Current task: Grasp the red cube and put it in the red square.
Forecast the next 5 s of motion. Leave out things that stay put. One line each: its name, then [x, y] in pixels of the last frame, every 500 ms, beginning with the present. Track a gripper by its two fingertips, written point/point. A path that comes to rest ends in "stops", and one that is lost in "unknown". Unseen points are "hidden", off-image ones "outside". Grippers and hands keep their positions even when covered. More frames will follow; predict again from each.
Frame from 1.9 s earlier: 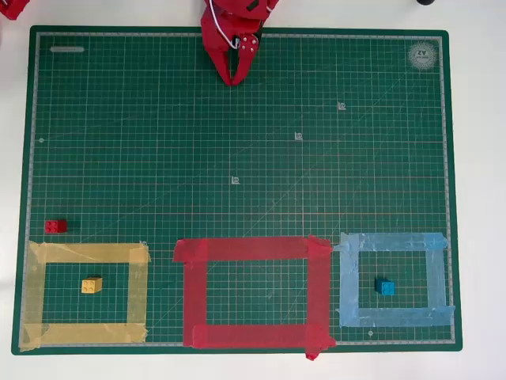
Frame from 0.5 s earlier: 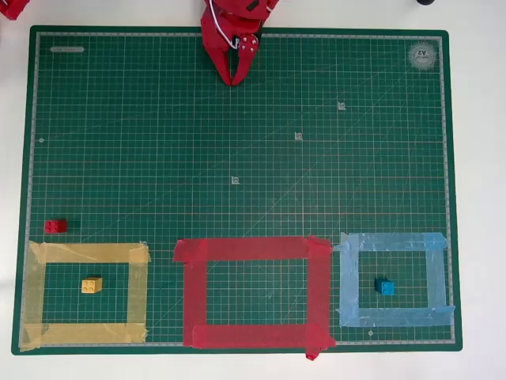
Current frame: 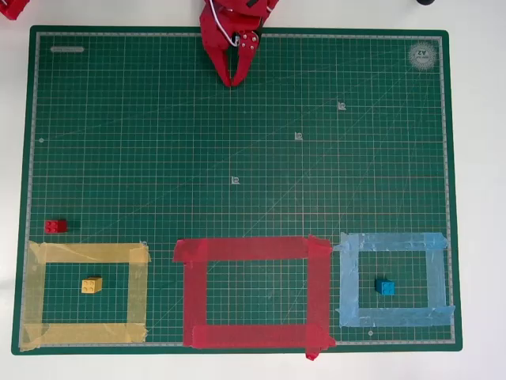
gripper: [230, 87]/[230, 87] [193, 92]/[193, 92] [105, 144]/[105, 144] [35, 186]/[35, 186] [36, 219]/[36, 219] [25, 237]/[25, 237] [17, 231]/[26, 242] [13, 220]/[29, 241] [9, 220]/[25, 242] [3, 226]/[20, 250] [3, 241]/[22, 264]

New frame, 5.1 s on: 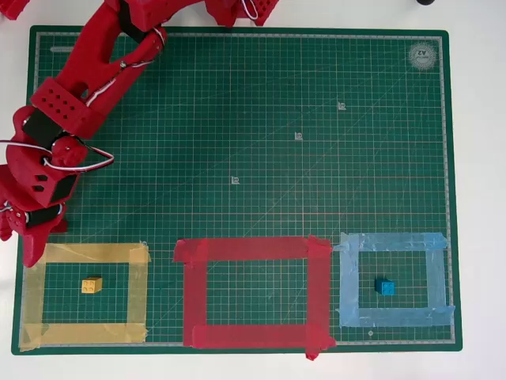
gripper: [2, 242]/[21, 265] [12, 239]/[31, 261] outside/[9, 272] outside outside/[20, 245] [19, 215]/[42, 238] [23, 219]/[45, 241] [25, 219]/[46, 241] [25, 220]/[46, 242] [35, 217]/[55, 239] [35, 221]/[56, 243]

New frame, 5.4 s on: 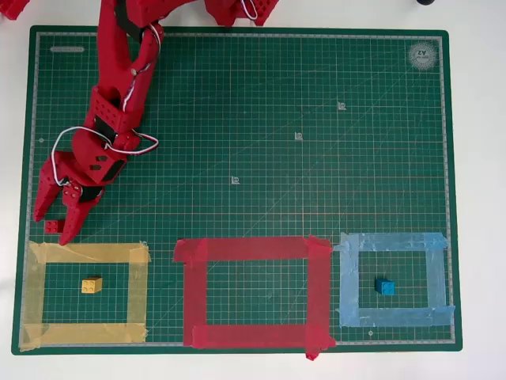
red cube: [55, 226] [48, 222] [44, 216] [47, 245] [188, 263] [255, 260] [233, 272] [210, 279] [206, 273] [206, 273] [210, 268]
gripper: [34, 223]/[55, 244] [34, 224]/[46, 235] [35, 224]/[40, 230] [40, 256]/[46, 261] [185, 283]/[195, 285] [264, 279]/[274, 279] [228, 288]/[237, 288] [204, 294]/[212, 295] [201, 288]/[209, 289] [201, 288]/[210, 289] [201, 287]/[216, 288]

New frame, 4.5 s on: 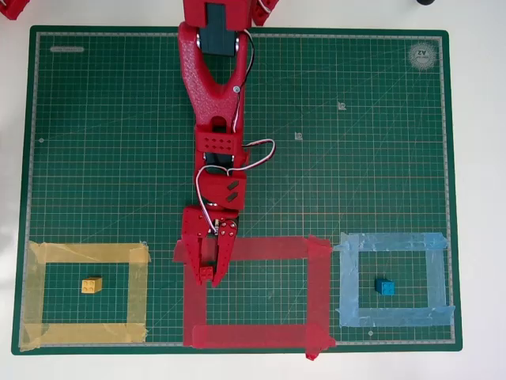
gripper: [201, 288]/[210, 289] [201, 287]/[216, 288] [205, 286]/[222, 288] [198, 290]/[220, 293] [174, 251]/[174, 251] [195, 245]/[195, 245] [210, 260]/[210, 260] [219, 265]/[219, 265] [209, 265]/[209, 265] [198, 271]/[198, 271] [197, 275]/[197, 275]

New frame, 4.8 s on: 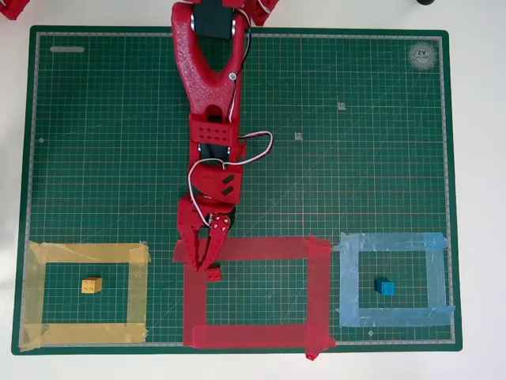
red cube: [213, 274] [214, 275] [215, 276] [216, 276] [216, 277] [218, 282] [220, 290] [222, 297] [222, 302] stops
gripper: [198, 273]/[198, 273] [200, 283]/[200, 283] [211, 280]/[211, 280] [206, 275]/[206, 275] [214, 272]/[214, 272] [217, 276]/[217, 276] [214, 290]/[214, 290] [213, 297]/[213, 297] [209, 293]/[209, 293] [209, 281]/[209, 281] [211, 192]/[211, 192]

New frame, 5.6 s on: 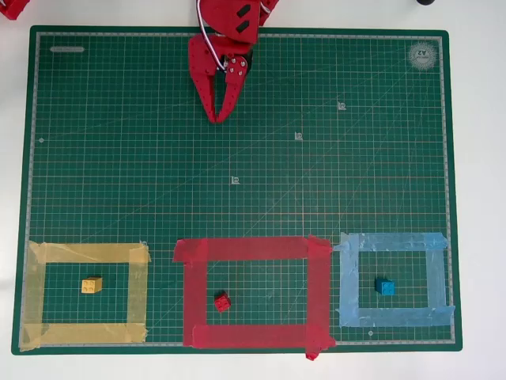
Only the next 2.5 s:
gripper: [217, 121]/[217, 121] [223, 91]/[223, 91] [229, 86]/[229, 86] stops

